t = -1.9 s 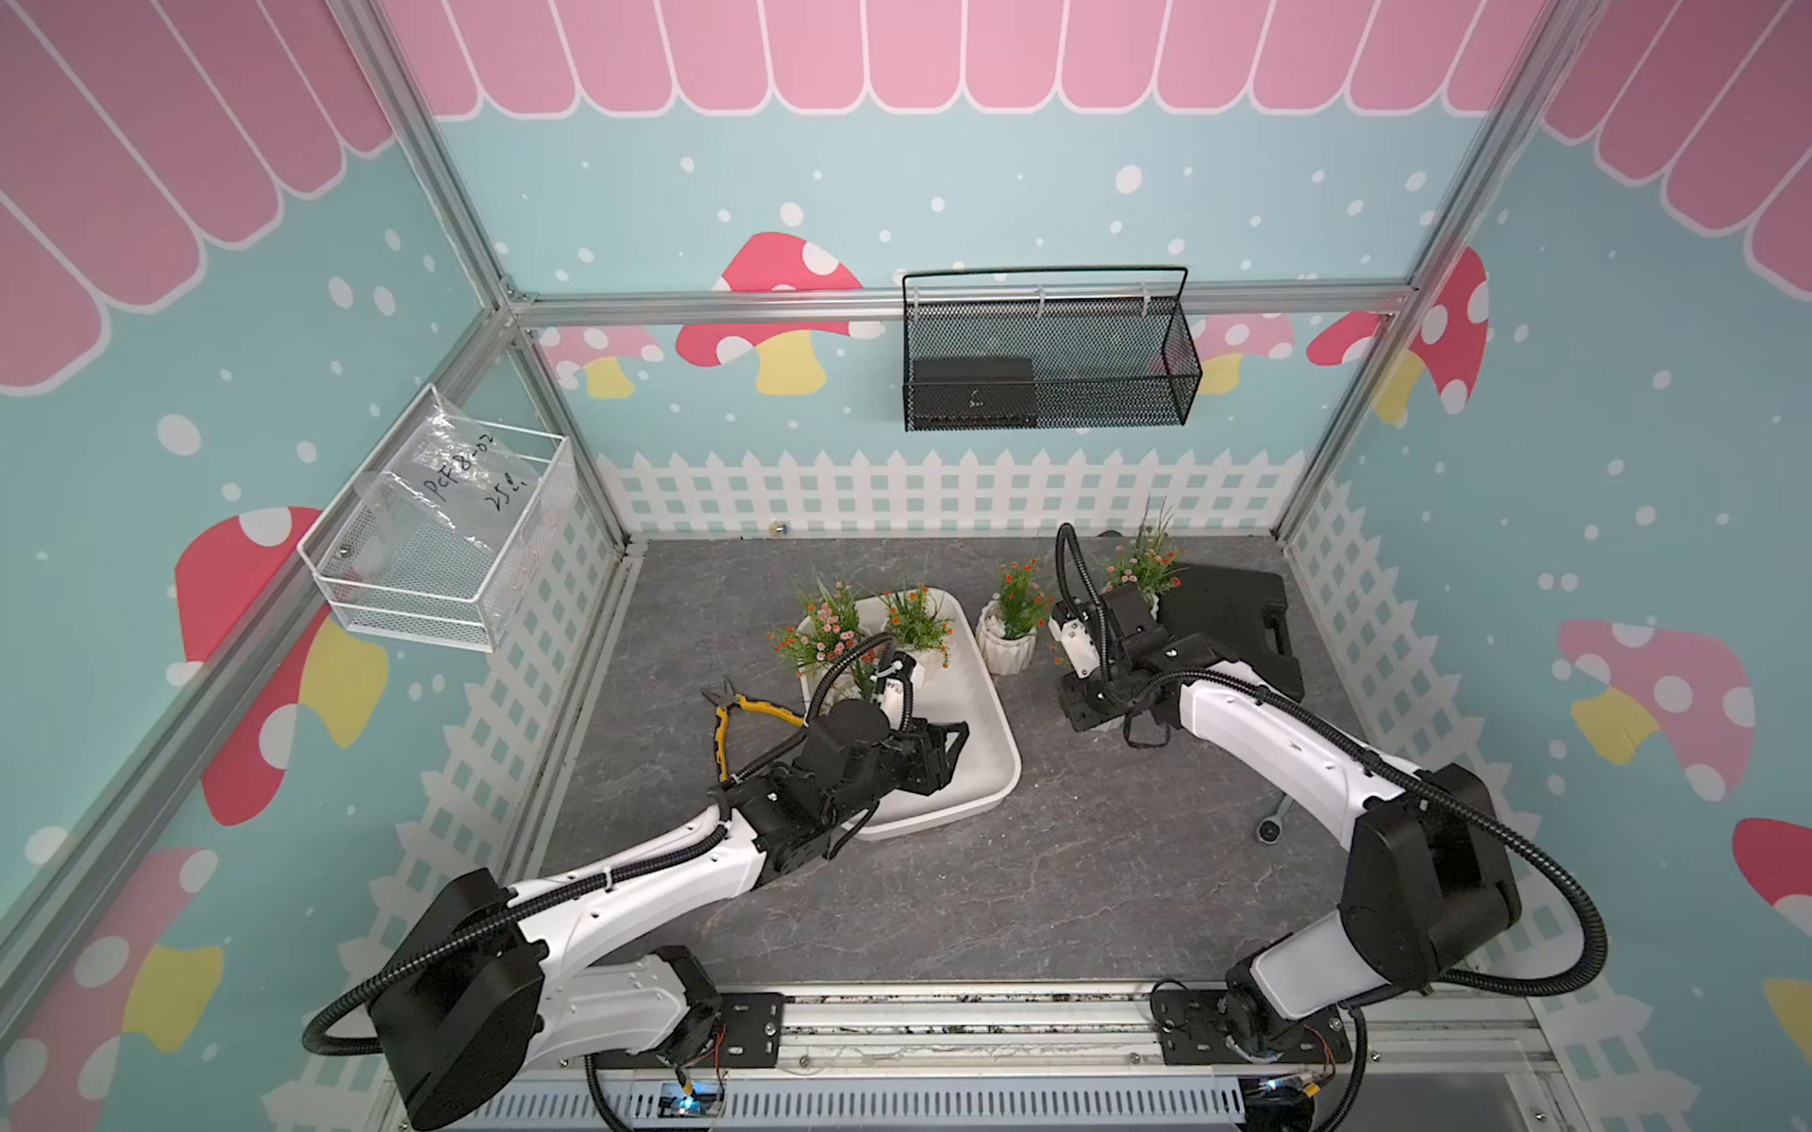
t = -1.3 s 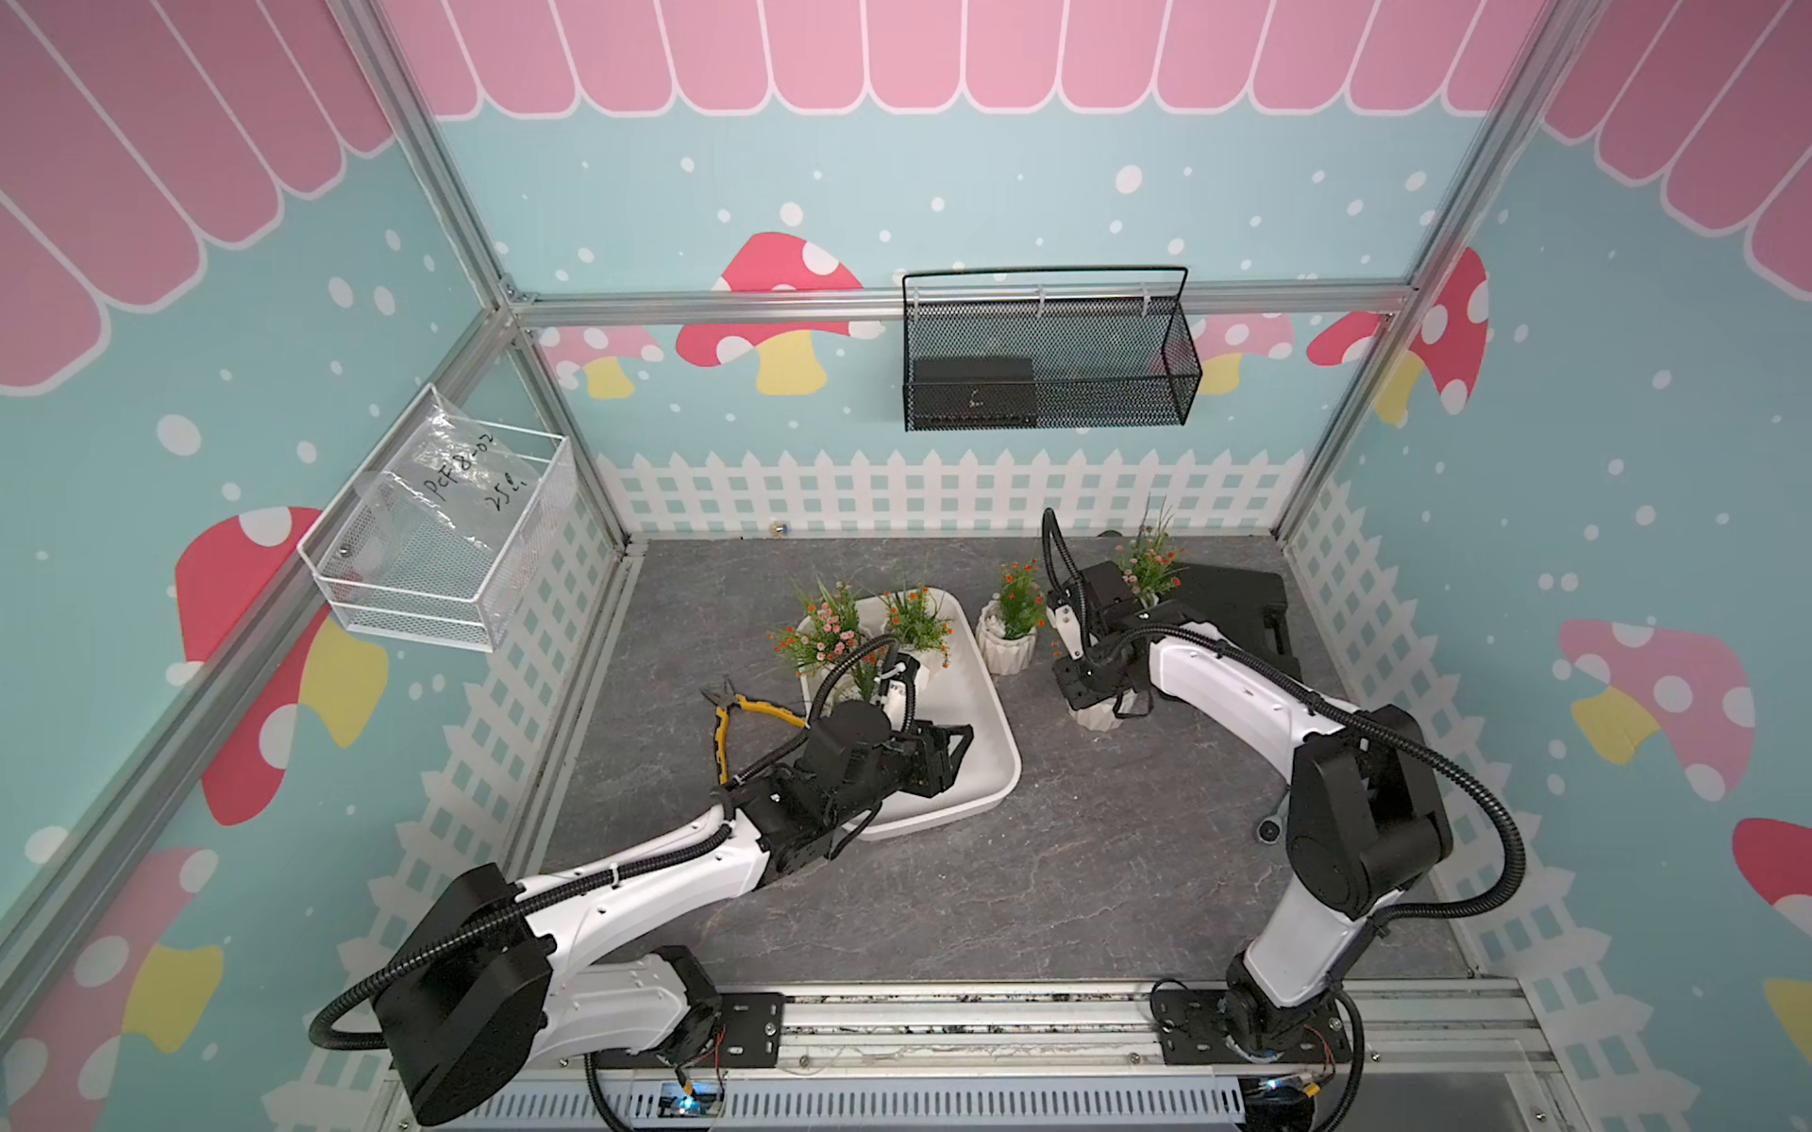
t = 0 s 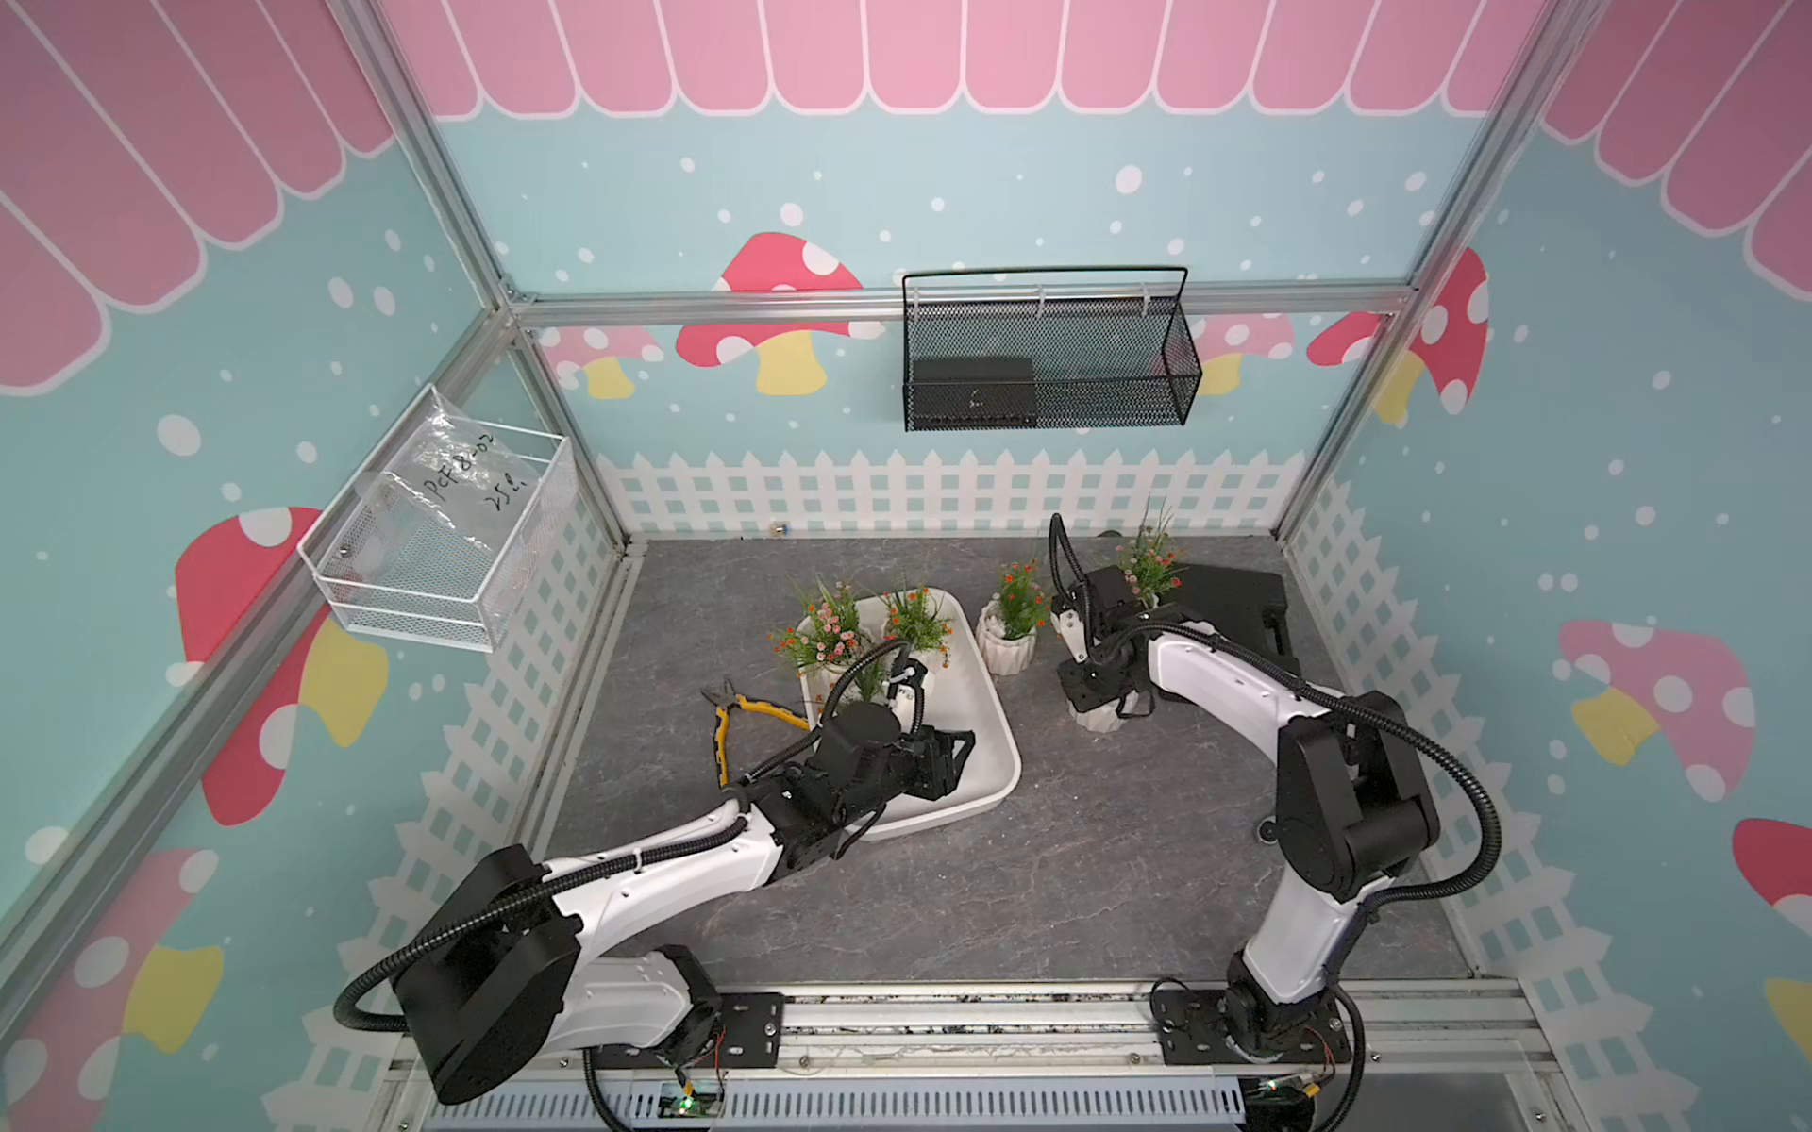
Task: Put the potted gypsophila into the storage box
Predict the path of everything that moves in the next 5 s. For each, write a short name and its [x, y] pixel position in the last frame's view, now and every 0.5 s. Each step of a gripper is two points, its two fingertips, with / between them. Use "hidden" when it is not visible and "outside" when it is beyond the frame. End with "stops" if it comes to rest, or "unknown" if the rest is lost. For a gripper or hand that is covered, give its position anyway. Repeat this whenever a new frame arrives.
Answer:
potted gypsophila with red-orange flowers: [1098, 679] [1100, 678] [1089, 674] [1003, 684] [923, 668] stops
robot's left gripper: [936, 731]/[973, 739] [936, 731]/[973, 739] [932, 726]/[970, 734] [900, 722]/[938, 724] [883, 715]/[918, 713] [872, 723]/[905, 717] [867, 723]/[899, 715] [865, 721]/[898, 714] [863, 720]/[897, 713] [879, 718]/[914, 715] [896, 722]/[930, 722]
robot's right gripper: [1081, 691]/[1089, 687] [1084, 693]/[1090, 690] [1095, 676]/[1101, 673] [1003, 695]/[1007, 690] [951, 703]/[955, 698] [926, 693]/[931, 689] [922, 687]/[926, 683] [902, 690]/[908, 686] [899, 687]/[913, 676] [1032, 650]/[1055, 642] [1074, 642]/[1097, 643]

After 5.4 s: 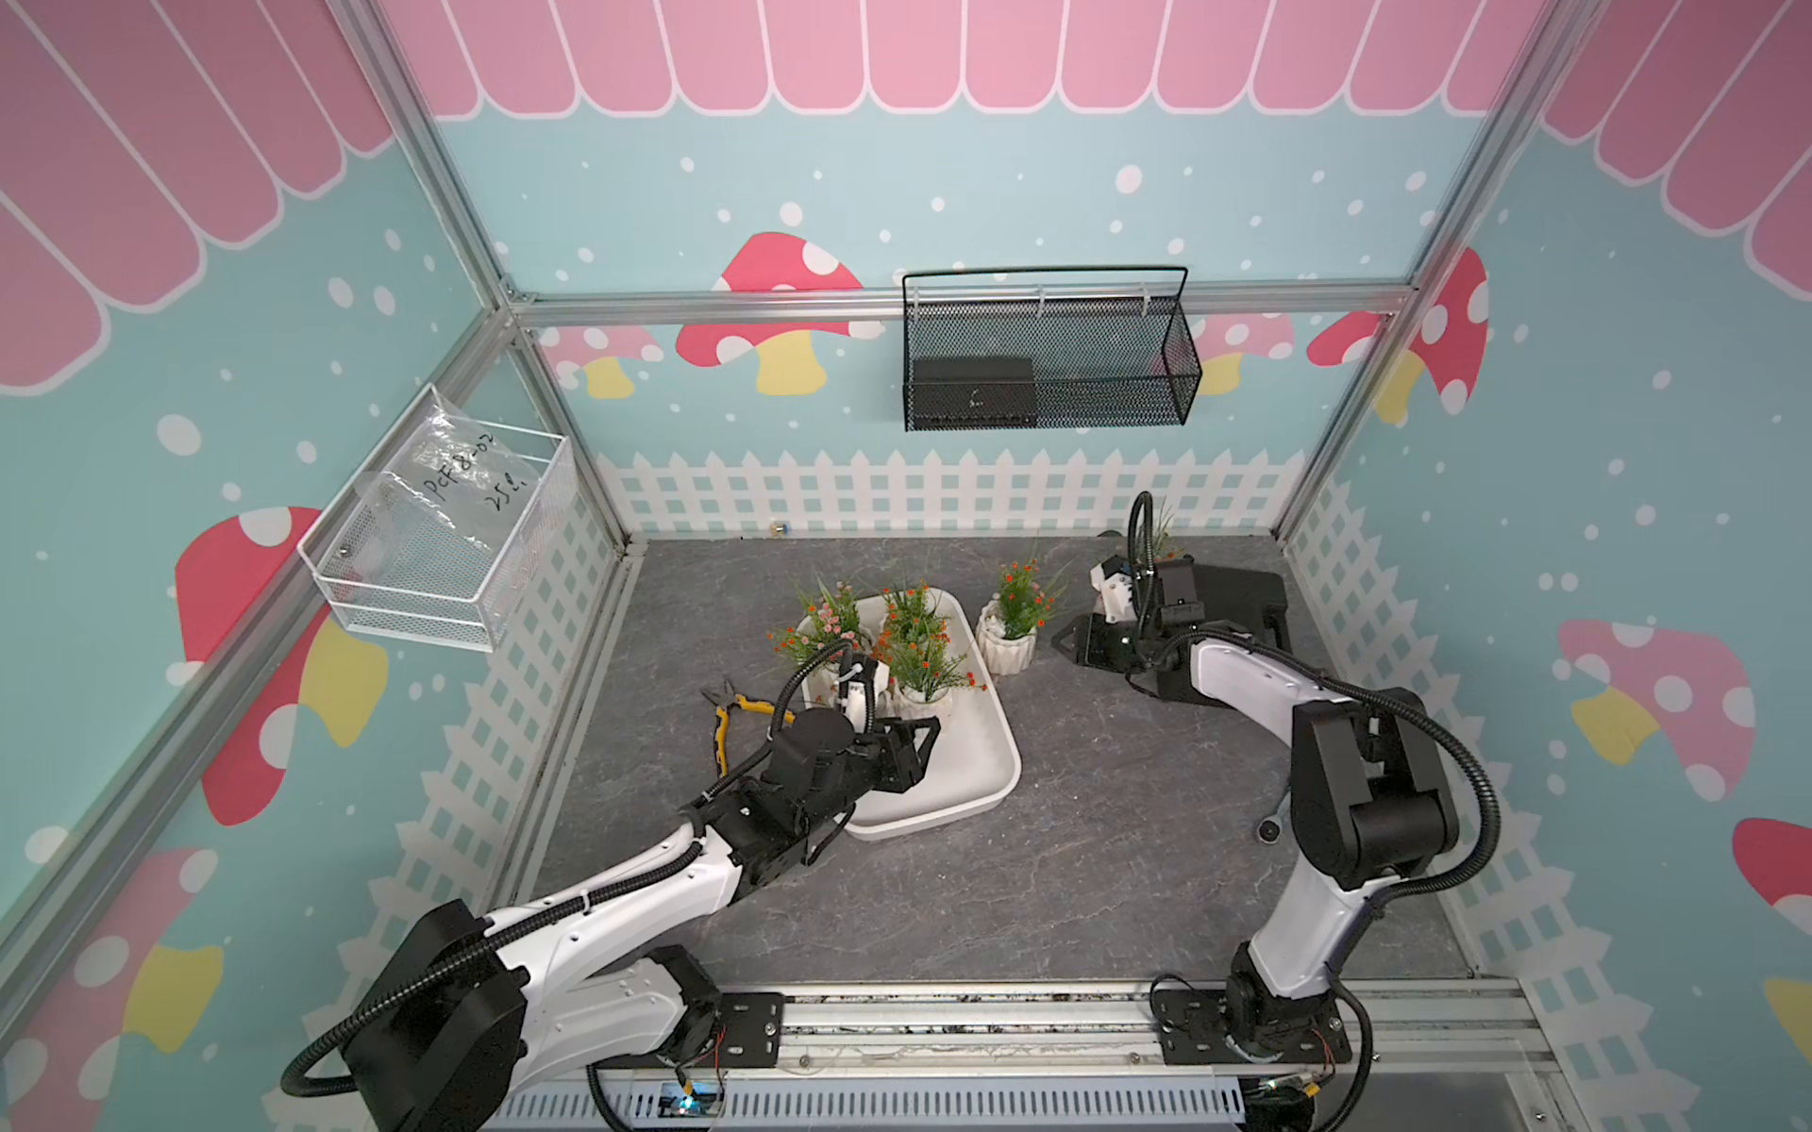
potted gypsophila with orange flowers: [1011, 623] [1011, 623] [1011, 623] [1008, 615] [1020, 625] [1043, 627] [1043, 678] [1007, 714] [944, 733] [892, 737] [874, 748]
robot's left gripper: [904, 722]/[938, 724] [913, 729]/[948, 733] [916, 730]/[951, 734] [916, 730]/[950, 734] [915, 728]/[950, 734] [915, 725]/[952, 732] [919, 727]/[957, 732] [871, 760]/[908, 765] [838, 786]/[876, 789] [814, 776]/[849, 769] [808, 769]/[840, 757]
robot's right gripper: [1054, 641]/[1073, 645] [1037, 626]/[1051, 631] [1021, 615]/[1034, 619] [1021, 613]/[1026, 614] [1039, 621]/[1045, 622] [1071, 623]/[1077, 624] [1064, 677]/[1070, 677] [1028, 713]/[1034, 712] [963, 728]/[969, 727] [913, 731]/[919, 729] [898, 739]/[904, 737]

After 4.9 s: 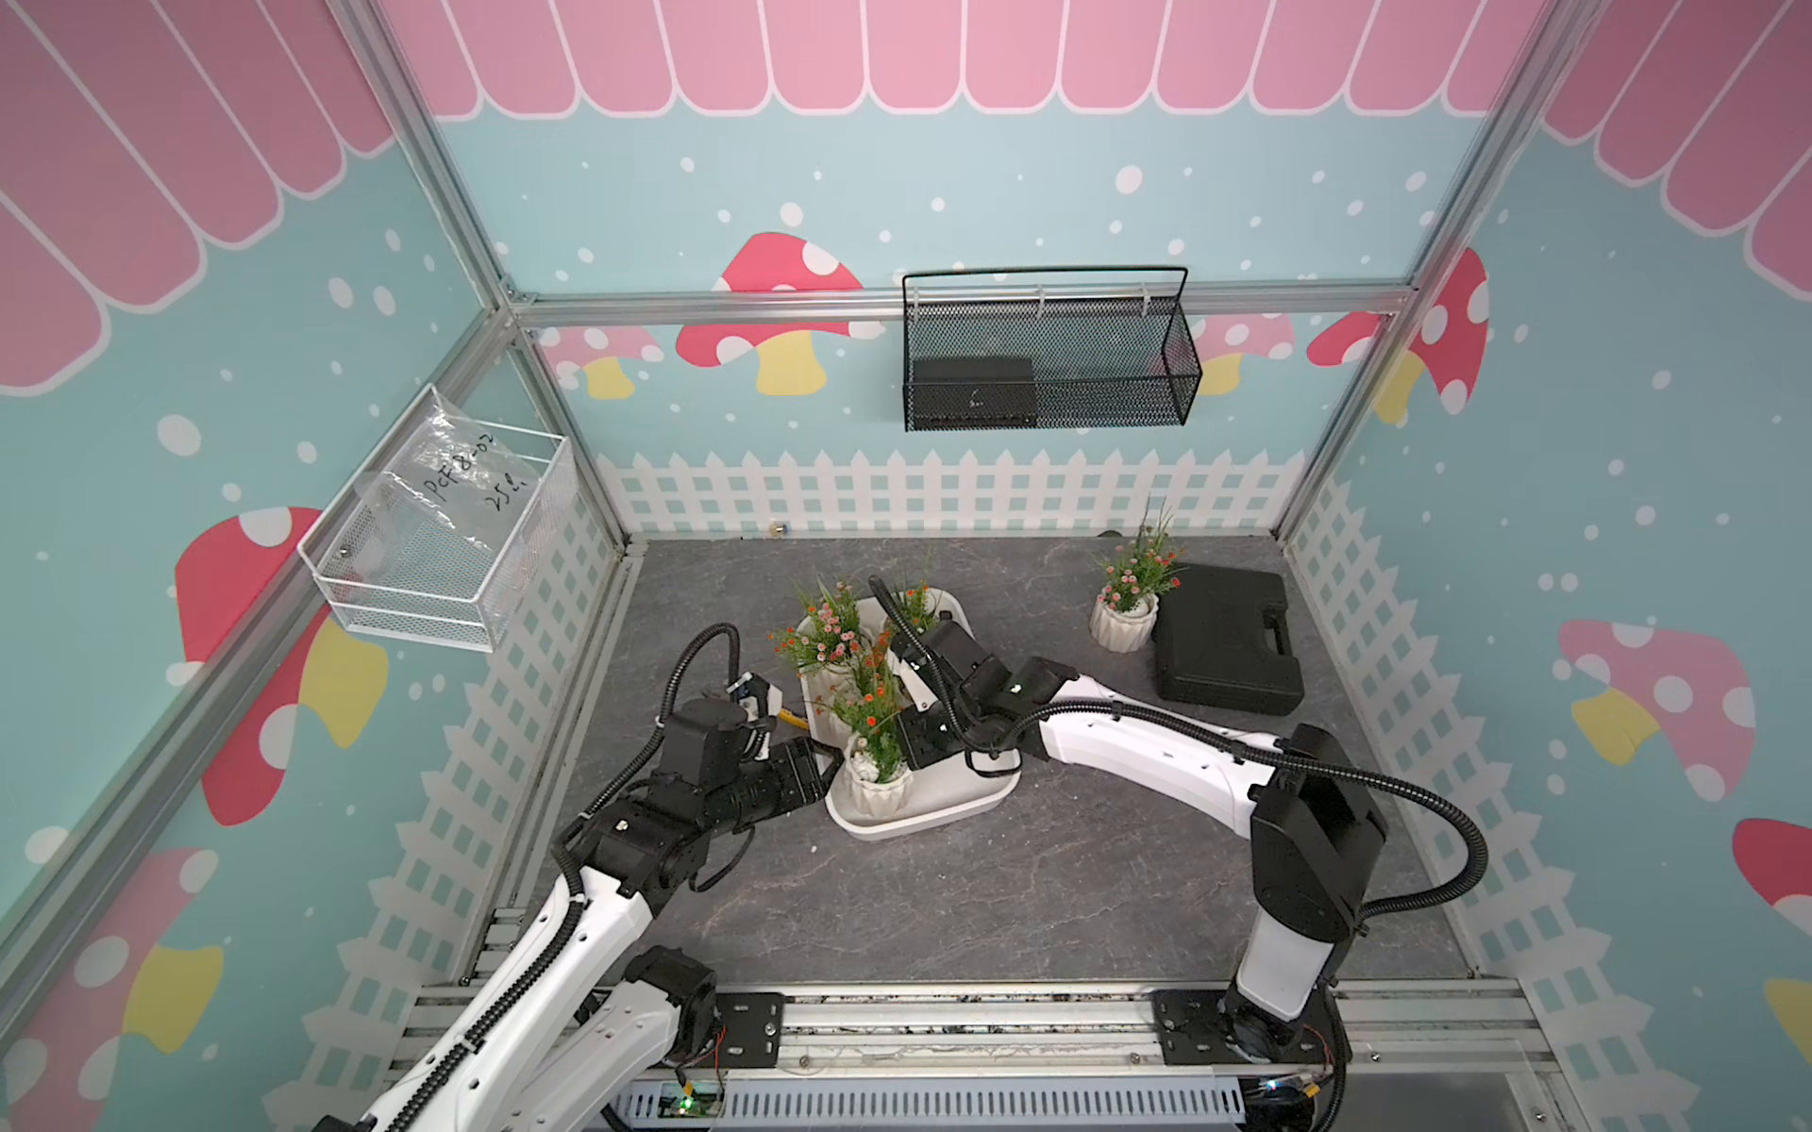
robot's left gripper: [807, 768]/[840, 756] [810, 768]/[843, 756] [810, 769]/[842, 757] [808, 770]/[842, 757] [807, 764]/[845, 752] [873, 774]/[911, 772] [929, 739]/[970, 737] [985, 712]/[1026, 709] [998, 713]/[1038, 710] [987, 715]/[1027, 715] [984, 715]/[1024, 716]
robot's right gripper: [899, 740]/[905, 738] [895, 751]/[900, 748] [890, 755]/[898, 752] [892, 752]/[909, 745] [934, 714]/[965, 703] [1023, 670]/[1057, 662] [1064, 636]/[1097, 631] [1087, 594]/[1114, 591] [1151, 601]/[1177, 601] [1170, 607]/[1189, 614] [1150, 617]/[1167, 624]

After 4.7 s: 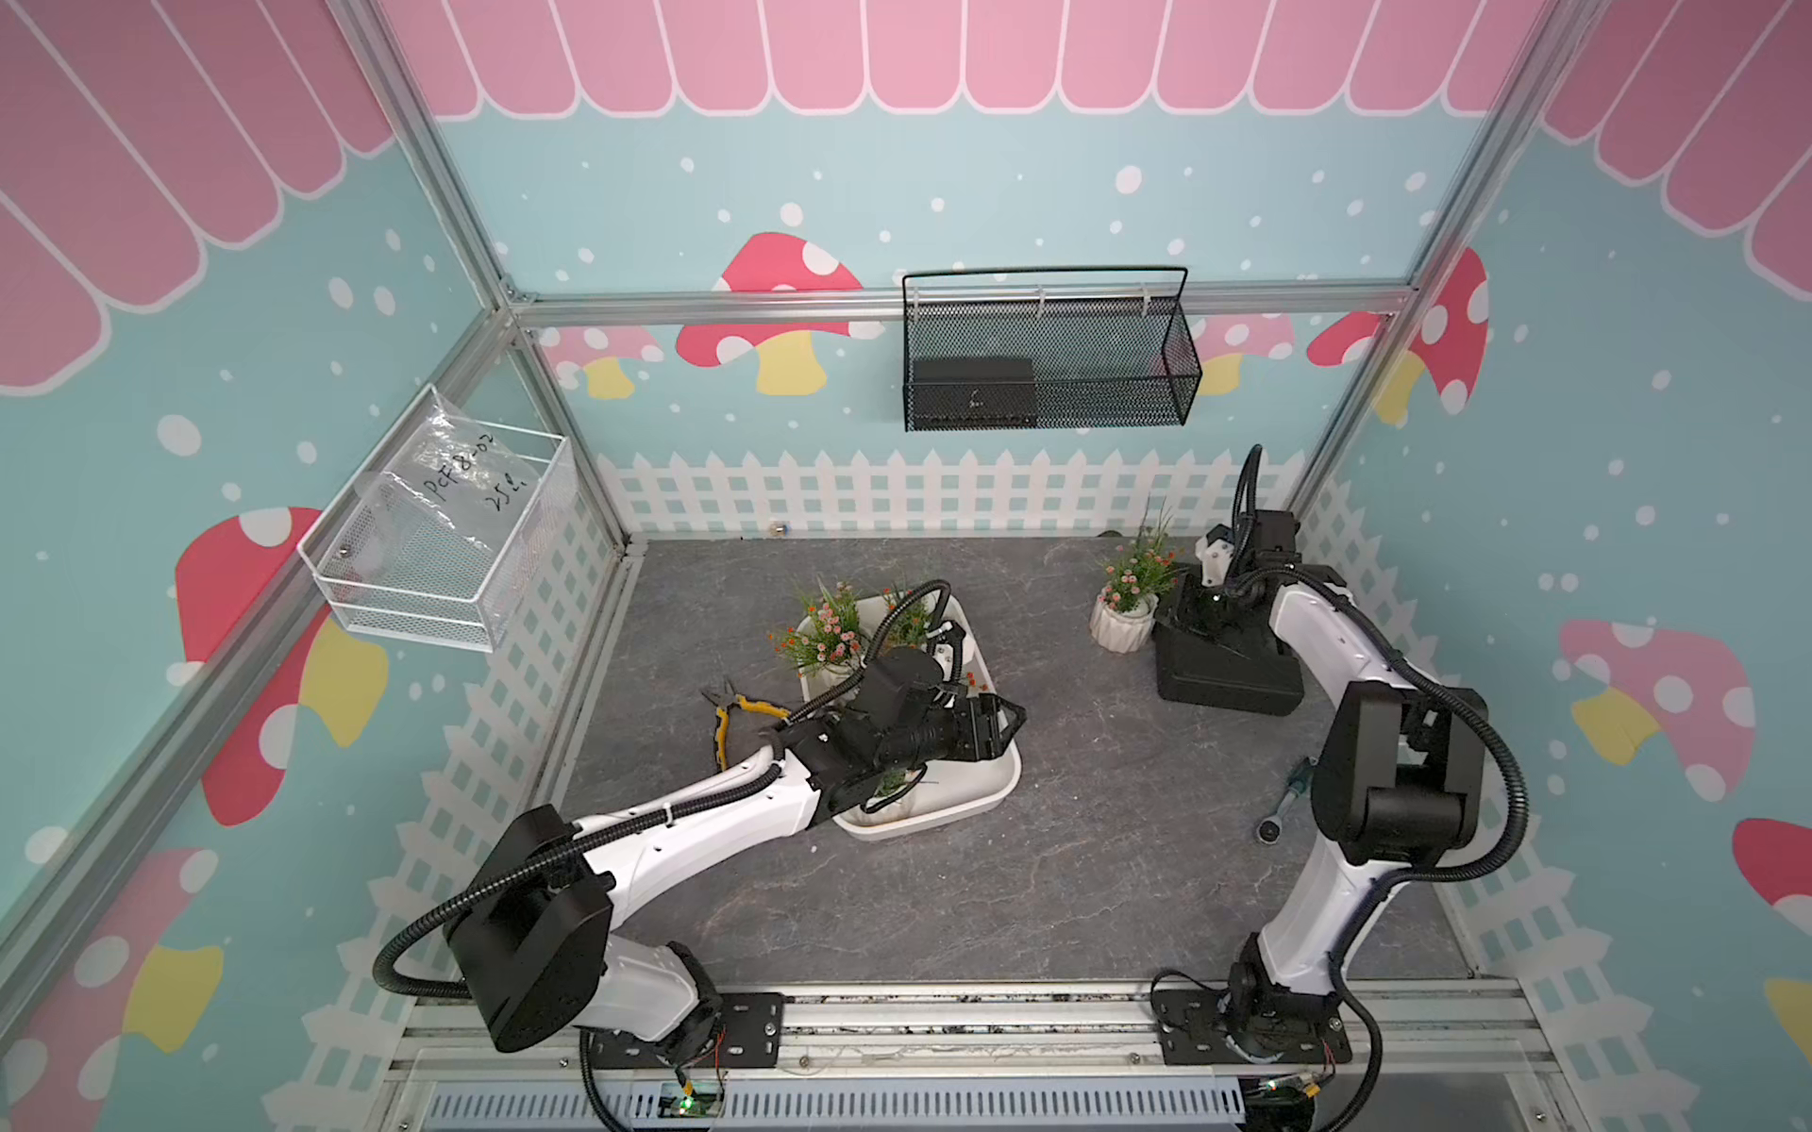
potted gypsophila with pink and red flowers: [1132, 591] [1132, 591] [1129, 589] [1127, 589] [1127, 589] [1127, 589] [1127, 589] [1127, 591] [1132, 601] [1126, 622] [1097, 658]
robot's left gripper: [984, 715]/[1024, 715] [985, 717]/[1025, 718] [983, 717]/[1024, 720] [983, 717]/[1023, 720] [980, 717]/[1020, 720] [978, 717]/[1019, 720] [978, 717]/[1018, 721] [975, 717]/[1015, 721] [967, 715]/[1009, 720] [958, 702]/[1001, 709] [936, 693]/[979, 701]
robot's right gripper: [1158, 614]/[1176, 621] [1146, 618]/[1162, 626] [1144, 616]/[1159, 625] [1148, 599]/[1164, 609] [1141, 598]/[1157, 608] [1142, 600]/[1155, 607] [1140, 599]/[1152, 605] [1147, 598]/[1152, 601] [1148, 617]/[1154, 620] [1155, 628]/[1161, 629] [1116, 663]/[1122, 662]

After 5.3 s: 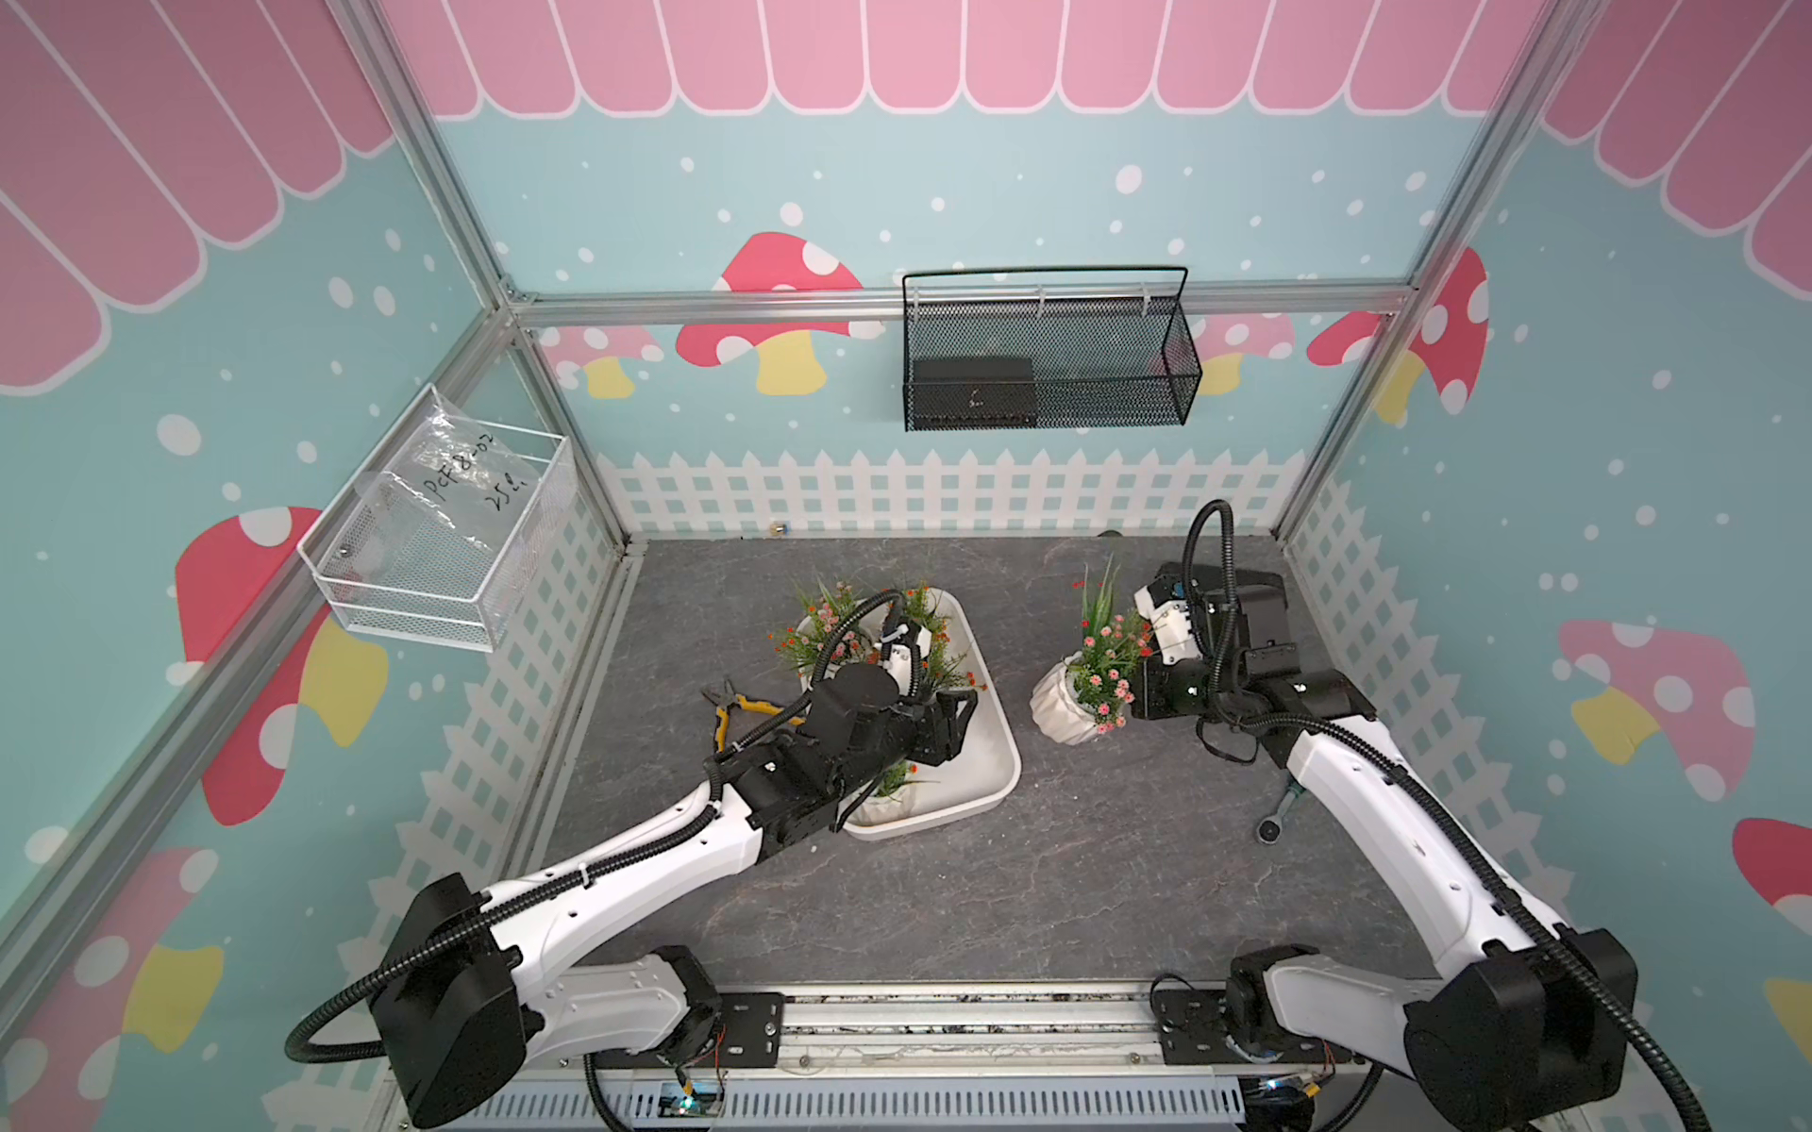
potted gypsophila with pink and red flowers: [1087, 679] [1043, 703] [980, 720] [951, 730] stops
robot's left gripper: [931, 689]/[975, 697] [851, 679]/[897, 683] [770, 703]/[816, 695] [710, 694]/[756, 682] [687, 699]/[740, 685] [662, 702]/[722, 685] [664, 692]/[728, 674] [674, 691]/[737, 676] [695, 669]/[763, 661] stops
robot's right gripper: [1110, 678]/[1116, 677] [1058, 696]/[1064, 695] [996, 716]/[1002, 714] [971, 725]/[977, 723] [954, 721]/[975, 713] [1070, 613]/[1118, 607] [1145, 647]/[1214, 641] [1168, 678]/[1237, 672] stops

